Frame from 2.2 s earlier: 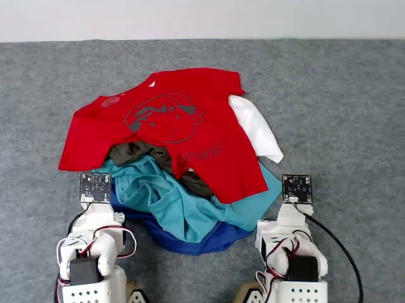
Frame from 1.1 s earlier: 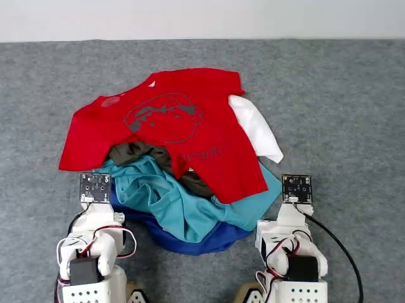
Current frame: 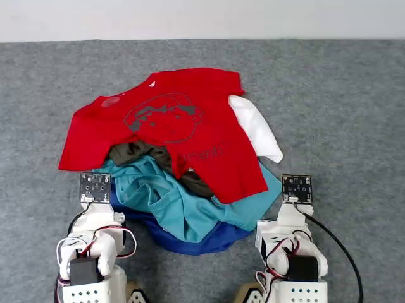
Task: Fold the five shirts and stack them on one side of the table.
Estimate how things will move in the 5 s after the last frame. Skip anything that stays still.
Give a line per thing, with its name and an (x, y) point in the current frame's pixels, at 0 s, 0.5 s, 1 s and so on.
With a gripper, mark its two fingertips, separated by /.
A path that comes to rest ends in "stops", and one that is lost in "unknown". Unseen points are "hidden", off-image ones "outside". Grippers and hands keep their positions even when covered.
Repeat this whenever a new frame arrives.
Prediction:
red printed shirt: (172, 128) (172, 128) (172, 128) (172, 128) (172, 128) (172, 128) (172, 128) (172, 128) (172, 128) (172, 128) (164, 130)
dark olive shirt: (161, 155) (161, 155) (161, 155) (161, 155) (161, 155) (161, 155) (161, 155) (161, 155) (161, 155) (161, 155) (150, 147)
left gripper: (99, 218)/(104, 218) (99, 218)/(104, 218) (96, 211)/(102, 211) (94, 204)/(100, 204) (91, 195)/(98, 195) (86, 182)/(93, 182) (80, 168)/(88, 168) (107, 157)/(125, 162) (143, 147)/(172, 159) (156, 153)/(187, 168) (151, 145)/(162, 150)
right gripper: (285, 220)/(290, 220) (285, 220)/(290, 220) (285, 220)/(290, 220) (285, 220)/(290, 220) (285, 219)/(290, 219) (284, 218)/(289, 218) (283, 217)/(288, 217) (295, 204)/(301, 204) (309, 190)/(315, 190) (311, 190)/(317, 190) (312, 193)/(318, 193)

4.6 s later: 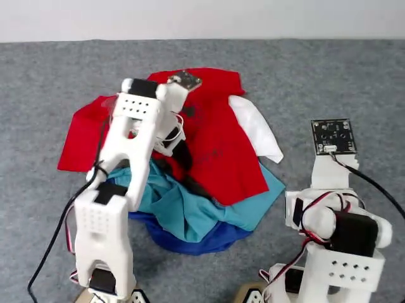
red printed shirt: (172, 128) (161, 130) (115, 147) (70, 165) (32, 181) stops
dark olive shirt: (161, 155) (147, 145) (101, 171) (56, 197) (19, 220) (19, 220) (19, 220) (19, 220) (19, 220) (19, 220) hidden
teal shirt: (179, 169) (179, 169) (179, 169) (179, 169) (179, 169) (179, 169) (179, 169) (179, 168) (169, 161) (114, 162) (38, 178)
left gripper: (157, 155)/(189, 170) (149, 143)/(155, 145) (96, 145)/(100, 142) (43, 147)/(44, 138) (0, 155)/(14, 134) (128, 173)/(161, 187) (147, 195)/(180, 215) (157, 213)/(173, 223) (120, 189)/(126, 192) (78, 158)/(84, 159) outside

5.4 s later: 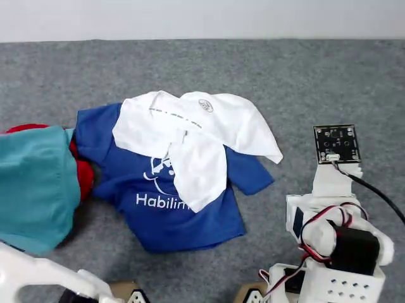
blue printed shirt: (170, 175) (170, 175) (170, 175) (170, 175) (167, 169) (101, 182) (20, 199) (27, 216) (33, 201) (36, 200) (37, 199)
left gripper: outside outside (124, 177)/(154, 190) (129, 191)/(158, 207) (133, 175)/(144, 181) outside outside outside (18, 143)/(46, 128) outside outside
right gripper: (313, 196)/(319, 196) (313, 196)/(319, 196) (313, 196)/(319, 196) (313, 196)/(319, 196) (313, 196)/(319, 196) (313, 196)/(319, 196) (313, 196)/(319, 196) (313, 196)/(319, 196) (313, 196)/(319, 196) (313, 196)/(319, 196) (301, 185)/(311, 183)

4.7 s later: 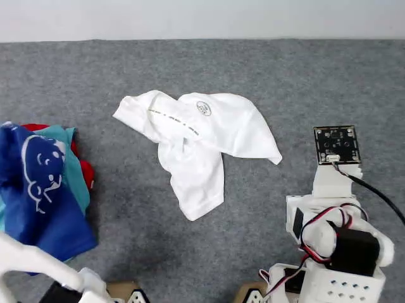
white printed shirt: (197, 140) (197, 140) (197, 140) (197, 140) (196, 140) (187, 140) (182, 144) stops
left gripper: outside outside outside outside outside outside outside (68, 197)/(90, 199) (113, 189)/(137, 199) (129, 182)/(153, 196) (136, 177)/(159, 191)
right gripper: (313, 196)/(319, 196) (294, 178)/(306, 174) (274, 161)/(292, 153) (257, 148)/(278, 138) (251, 155)/(259, 151) (187, 148)/(191, 144) (155, 161)/(167, 146) (210, 138)/(229, 124) (270, 140)/(289, 132) (288, 147)/(307, 140) (296, 151)/(315, 145)

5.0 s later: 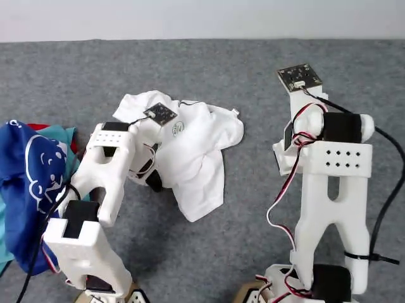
white printed shirt: (182, 145) (182, 144) (167, 141) (135, 156) (118, 166) stops
left gripper: (136, 177)/(159, 191) (145, 173)/(154, 179) (92, 148)/(97, 151) (31, 151)/(36, 151) (13, 168)/(17, 166) (12, 170)/(16, 168) (11, 170)/(16, 168) (11, 170)/(16, 168) (11, 170)/(16, 168) (14, 169)/(18, 166) (16, 168)/(21, 165)
right gripper: (296, 151)/(315, 145) (296, 151)/(315, 145) (294, 152)/(313, 146) (258, 159)/(277, 149) (193, 187)/(207, 169) (171, 221)/(183, 200) (167, 227)/(176, 208) (162, 224)/(169, 212) (158, 221)/(163, 217) (153, 210)/(157, 206) (148, 200)/(152, 195)

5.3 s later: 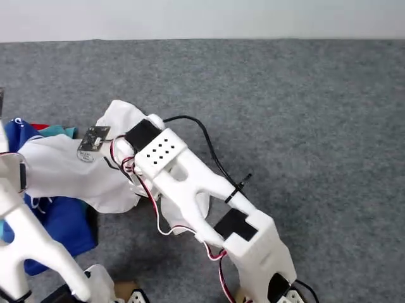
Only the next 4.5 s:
white printed shirt: (116, 165) (143, 142) (171, 119) (182, 139) (190, 170) (193, 182) stops
left gripper: (18, 167)/(22, 164) (37, 128)/(42, 127) (57, 89)/(62, 91) (82, 120)/(87, 123) (109, 169)/(114, 172) (119, 185)/(127, 193) (117, 180)/(132, 194) (116, 178)/(132, 196) (114, 179)/(127, 198) (112, 181)/(122, 201)
right gripper: (144, 193)/(149, 189) (199, 141)/(204, 137) (254, 89)/(259, 85) (262, 97)/(267, 93) (259, 121)/(264, 117) (262, 130)/(267, 126) (267, 129)/(272, 125) (271, 129)/(276, 125) stops

